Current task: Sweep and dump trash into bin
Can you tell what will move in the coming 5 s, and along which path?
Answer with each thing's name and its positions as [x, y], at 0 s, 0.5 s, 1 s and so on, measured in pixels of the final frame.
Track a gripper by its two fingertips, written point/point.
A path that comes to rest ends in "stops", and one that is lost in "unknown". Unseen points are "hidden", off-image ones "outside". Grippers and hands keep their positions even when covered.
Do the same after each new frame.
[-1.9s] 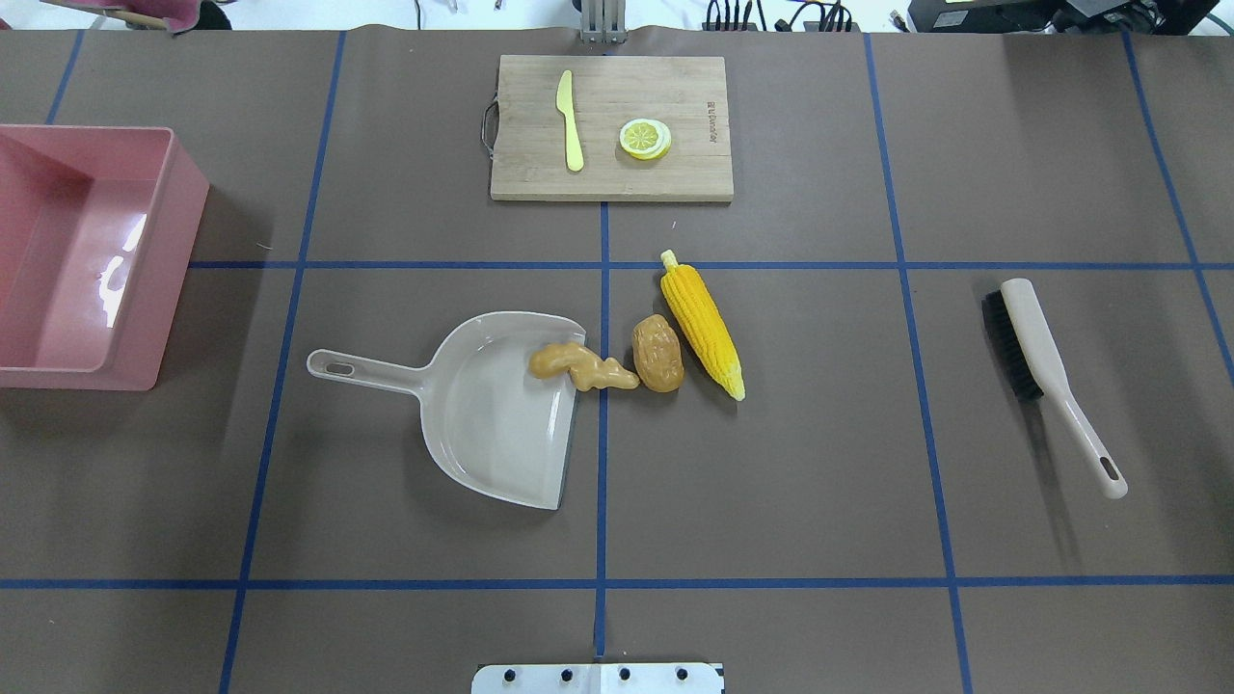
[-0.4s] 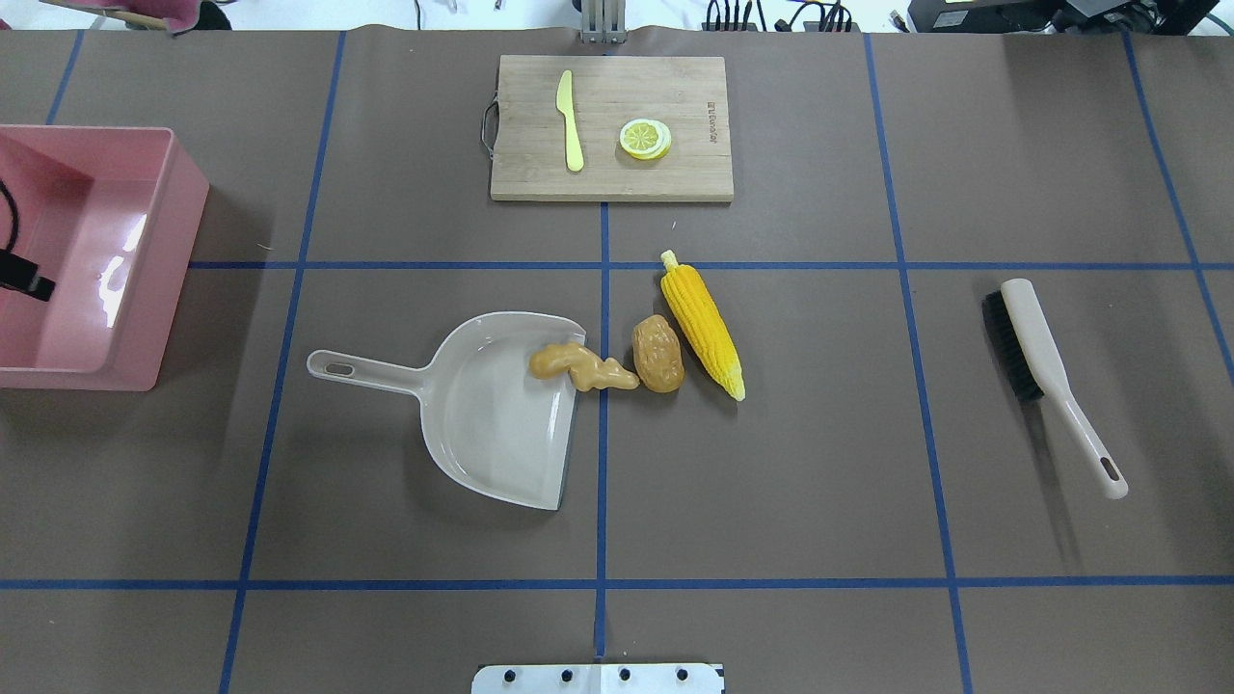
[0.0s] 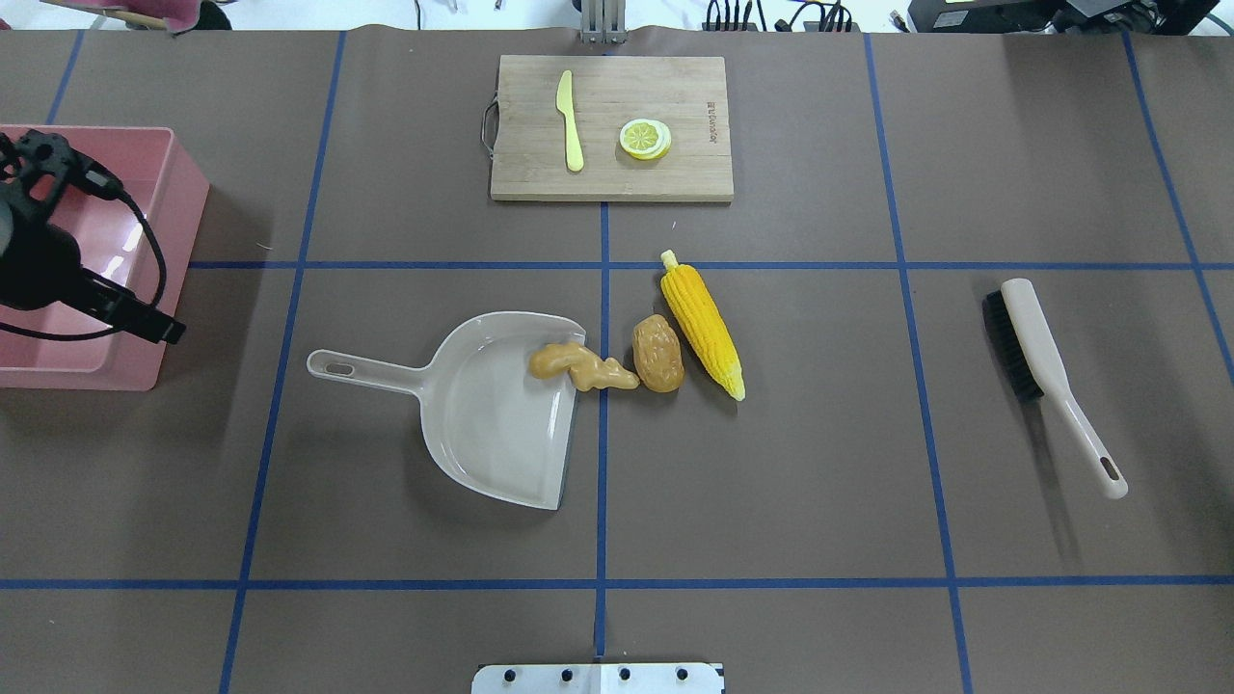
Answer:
white brush with black bristles: [1045, 372] [1045, 372] [1045, 372] [1045, 372] [1045, 372] [1045, 372] [1045, 372] [1045, 368] [1055, 337] [1048, 294] [947, 263]
robot's left gripper: [102, 294]/[166, 329] [195, 319]/[238, 382] [268, 289]/[267, 367] [321, 309]/[314, 386] [330, 325]/[323, 399] [341, 347]/[333, 419] [355, 363]/[344, 434] [352, 375]/[341, 446] [349, 386]/[338, 457] [358, 395]/[350, 466] [349, 407]/[341, 477]
robot's right gripper: outside outside [1128, 325]/[1202, 321] [1069, 390]/[1140, 383] [1054, 421]/[1124, 411] [1044, 431]/[1114, 420] [1040, 441]/[1098, 433] [1054, 445]/[1074, 443] [1063, 424]/[1082, 422] [1054, 370]/[1075, 369] [956, 331]/[978, 326]

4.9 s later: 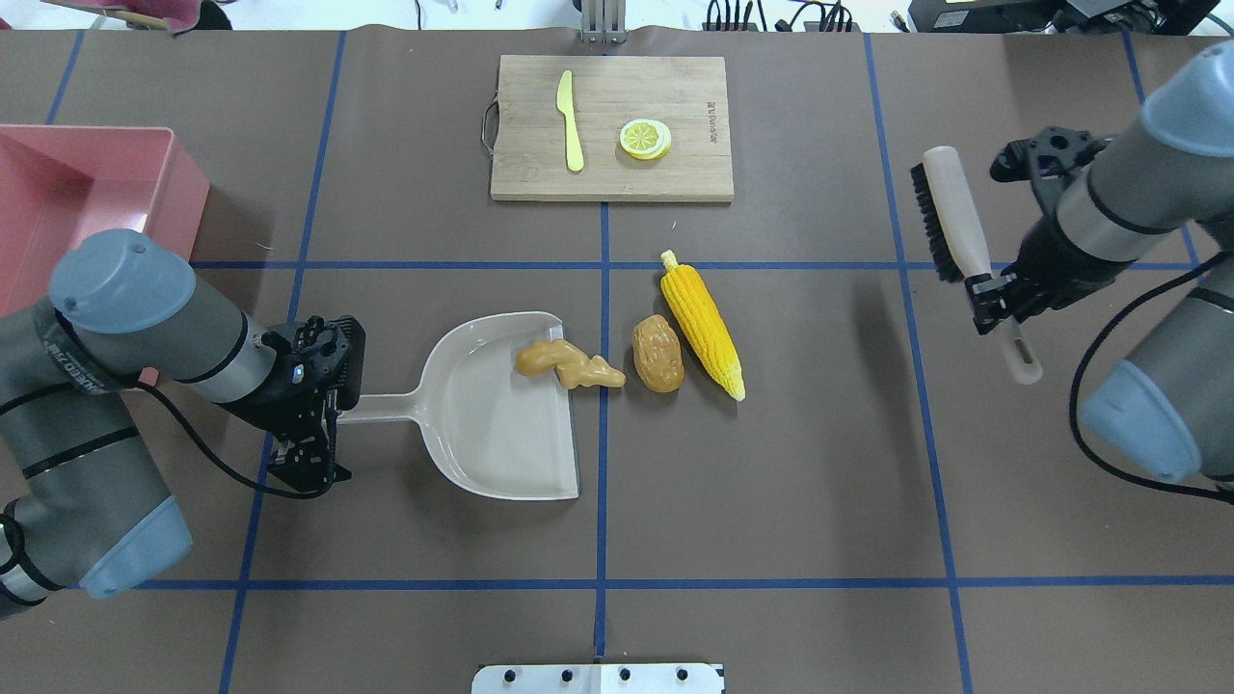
white brush with black bristles: [968, 251] [862, 316] [817, 337] [778, 353] [709, 368] [654, 382] [611, 394] [575, 402] [540, 411] [539, 422] [567, 434]
yellow corn cob: [702, 326] [702, 326] [702, 326] [702, 326] [659, 330] [614, 341] [573, 351] [545, 354] [517, 356] [510, 357] [520, 360]
brown potato: [657, 353] [657, 353] [657, 353] [657, 353] [626, 361] [587, 381] [545, 403] [508, 418] [471, 433] [454, 439] [453, 438]
tan ginger root: [569, 364] [569, 364] [569, 364] [569, 364] [562, 369] [535, 376] [503, 381] [484, 379] [464, 377] stops
robot's left gripper: [351, 405]/[343, 475] [346, 410]/[340, 477] [349, 401]/[348, 465] [350, 383]/[352, 448] [348, 382]/[349, 448] [340, 387]/[341, 452] [337, 389]/[338, 454] [334, 393]/[335, 454] [332, 403]/[333, 451] [335, 426]/[335, 433] [335, 429]/[335, 431]
robot's right gripper: [979, 331]/[1001, 327] [879, 389]/[901, 381] [832, 410]/[853, 402] [797, 419]/[817, 411] [728, 443]/[748, 436] [667, 446]/[687, 441] [614, 477]/[635, 472] [568, 503]/[590, 499] [527, 496]/[549, 495] [523, 499]/[546, 499] [551, 508]/[573, 508]

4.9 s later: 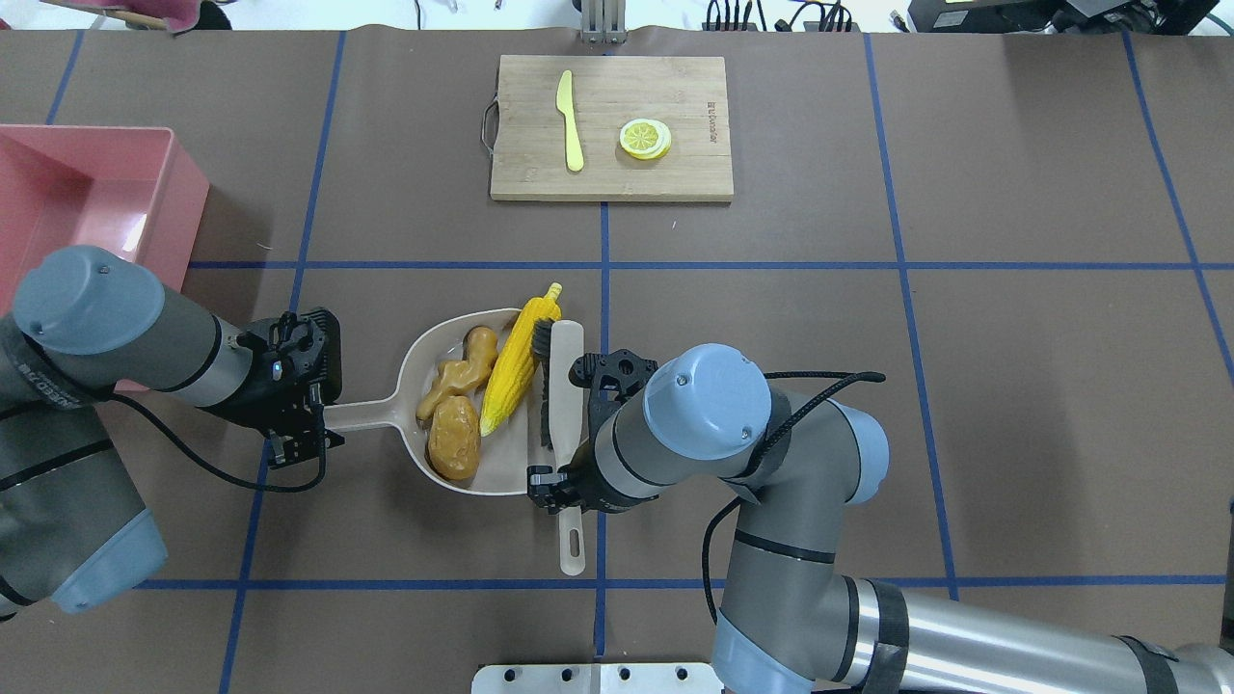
white brush with black bristles: [561, 432] [593, 445] [633, 441] [648, 409] [655, 377] [600, 362] [543, 392] [511, 430] [515, 443] [566, 433] [643, 410]
yellow corn cob: [517, 359] [536, 366] [548, 370] [548, 370] [548, 370] [547, 372] [515, 383] [484, 398] [484, 404] [492, 402] [504, 397]
tan ginger root: [459, 374] [460, 374] [461, 374] [460, 374] [459, 374] [459, 374] [449, 381] [431, 387] [428, 386] [435, 382] [443, 376]
robot's right gripper: [549, 507]/[570, 507] [575, 528]/[597, 528] [628, 520]/[650, 519] [686, 480]/[708, 474] [668, 440]/[689, 434] [642, 424]/[662, 418] [569, 458]/[590, 452] [521, 507]/[542, 502] [513, 522]/[534, 517] [550, 522]/[572, 517] [604, 527]/[626, 521]

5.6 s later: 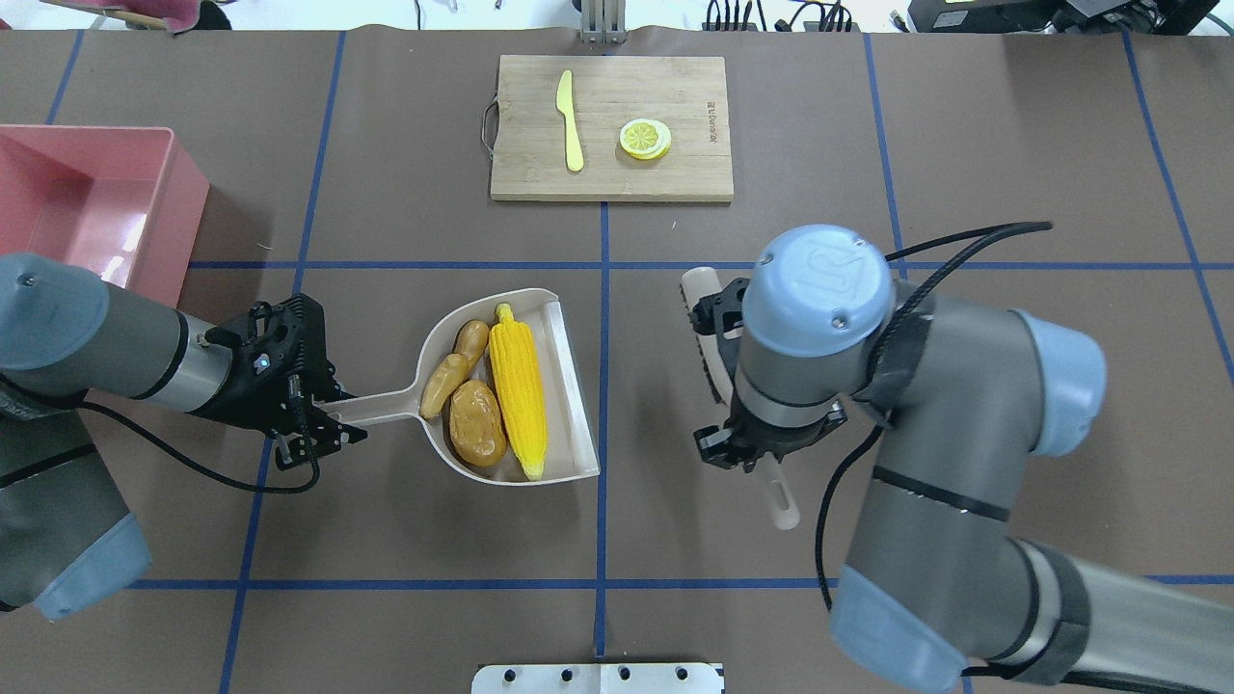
white dustpan: [486, 391] [352, 310] [218, 229] [122, 191] [65, 188] [40, 204] [15, 220] hidden hidden hidden hidden
white brush with black bristles: [733, 384] [880, 358] [1027, 333] [1135, 356] [1181, 396] [1177, 390] stops
yellow corn cob: [517, 391] [385, 306] [252, 220] [150, 177] [93, 172] hidden hidden hidden hidden hidden hidden
brown potato: [476, 424] [349, 345] [221, 267] [122, 227] [64, 220] hidden hidden hidden hidden hidden hidden
tan ginger root: [453, 368] [315, 296] [176, 223] [70, 189] [12, 183] hidden hidden hidden hidden hidden hidden
robot's left gripper: [359, 422]/[359, 424] [279, 350]/[279, 352] [91, 282]/[92, 284] outside outside outside outside outside outside outside outside
robot's right gripper: [746, 466]/[769, 459] [898, 408]/[921, 402] [1047, 383]/[1071, 380] [1165, 447]/[1187, 445] [1216, 482]/outside [1210, 475]/[1230, 471] [1195, 465]/[1224, 461] [1183, 421]/outside [1210, 333]/outside outside outside

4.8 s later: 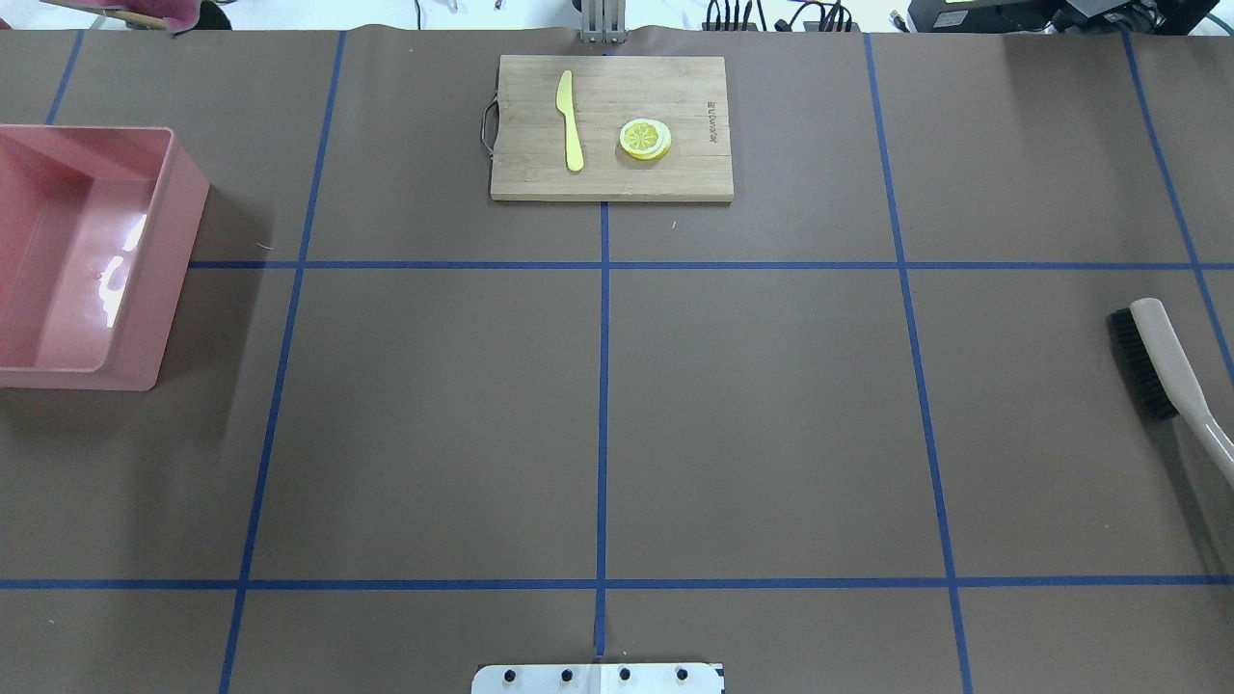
white dustpan: hidden hidden hidden hidden hidden hidden hidden hidden [15, 106] [62, 141] [203, 259]
robot's left gripper: outside outside outside outside outside outside outside outside outside outside [16, 240]/[16, 243]

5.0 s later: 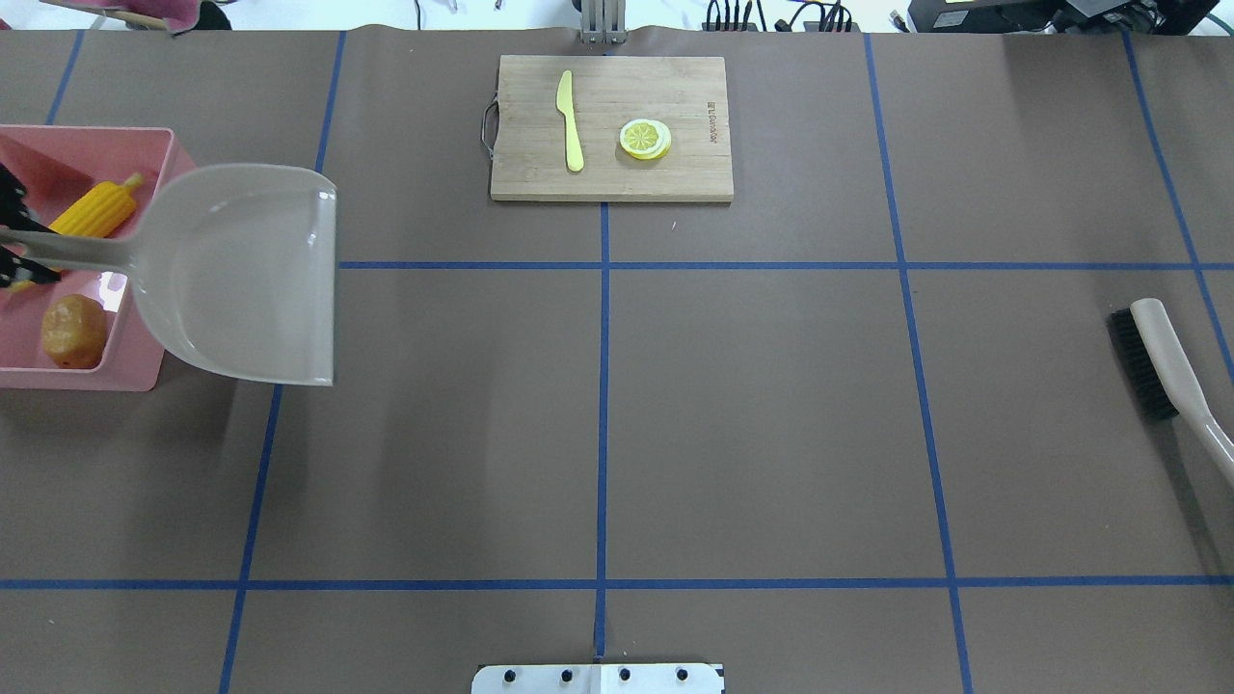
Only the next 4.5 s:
white dustpan: [216, 270] [377, 376] [473, 403] [492, 384] stops
robot's left gripper: [35, 250]/[34, 253] [235, 352]/[234, 354] [339, 382]/[339, 384] [367, 361]/[366, 363] [382, 364]/[381, 369] [390, 324]/[378, 393] [236, 249]/[243, 322] outside outside outside

